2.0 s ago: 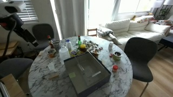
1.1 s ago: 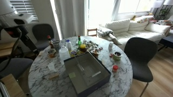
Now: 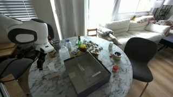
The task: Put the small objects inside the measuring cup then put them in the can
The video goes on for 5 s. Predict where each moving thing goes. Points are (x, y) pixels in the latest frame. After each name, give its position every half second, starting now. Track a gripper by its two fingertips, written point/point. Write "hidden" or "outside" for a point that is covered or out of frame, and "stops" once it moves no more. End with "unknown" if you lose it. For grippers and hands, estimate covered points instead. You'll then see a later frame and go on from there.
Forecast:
gripper: (41, 70)/(43, 62) (39, 73)/(42, 65) (36, 79)/(39, 72) (39, 81)/(42, 74) (43, 79)/(44, 77) (44, 78)/(44, 77) (45, 78)/(46, 76) (45, 71)/(46, 70) (45, 65)/(46, 64) (46, 65)/(46, 64) (48, 65)/(49, 64)

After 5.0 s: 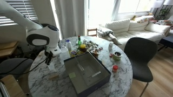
gripper: (48, 65)/(49, 64) (49, 66)/(50, 64) (47, 66)/(49, 60) (46, 66)/(48, 59) (44, 68)/(46, 61) (44, 69)/(46, 63) (46, 69)/(47, 64) (47, 67)/(47, 66) (47, 67)/(47, 66) (46, 65)/(46, 64) (44, 64)/(45, 62)

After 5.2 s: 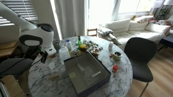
gripper: (44, 63)/(44, 62) (46, 63)/(47, 61) (47, 64)/(48, 62) (48, 65)/(49, 63) (50, 66)/(51, 64) (50, 66)/(53, 60) (47, 70)/(54, 63) (47, 70)/(55, 64) (49, 70)/(54, 66) stops

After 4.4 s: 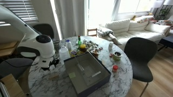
small translucent measuring cup: (52, 67) (52, 67) (52, 67) (52, 67) (51, 67) (51, 66) (49, 58) (49, 50) (48, 46) (48, 46) (50, 46)
gripper: (49, 70)/(55, 67) (47, 71)/(56, 67) (50, 70)/(53, 68) (47, 72)/(55, 67) (49, 71)/(52, 70) (49, 70)/(51, 69) (49, 62)/(51, 60) (52, 50)/(53, 49) (52, 46)/(52, 45) (52, 46)/(53, 45) (54, 46)/(54, 45)

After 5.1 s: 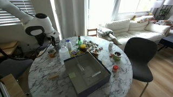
gripper: (55, 46)/(55, 45) (55, 44)/(54, 43) (55, 44)/(54, 43) (56, 44)/(55, 43) (55, 44)/(54, 43) (55, 45)/(54, 44) (54, 44)/(53, 43) (53, 45)/(51, 44) (52, 44)/(50, 43) (51, 43)/(49, 42) (51, 42)/(49, 42)

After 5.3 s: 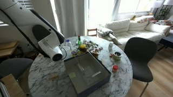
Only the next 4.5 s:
small translucent measuring cup: hidden hidden (47, 43) (47, 42) hidden (48, 45) (47, 48) (46, 54) (47, 62) (47, 66)
gripper: (50, 41)/(48, 41) (50, 41)/(48, 41) (49, 40)/(47, 40) (49, 40)/(48, 40) (52, 42)/(50, 42) (52, 41)/(50, 40) (50, 46)/(49, 46) (50, 50)/(49, 49) (51, 58)/(50, 57) (53, 65)/(52, 64)

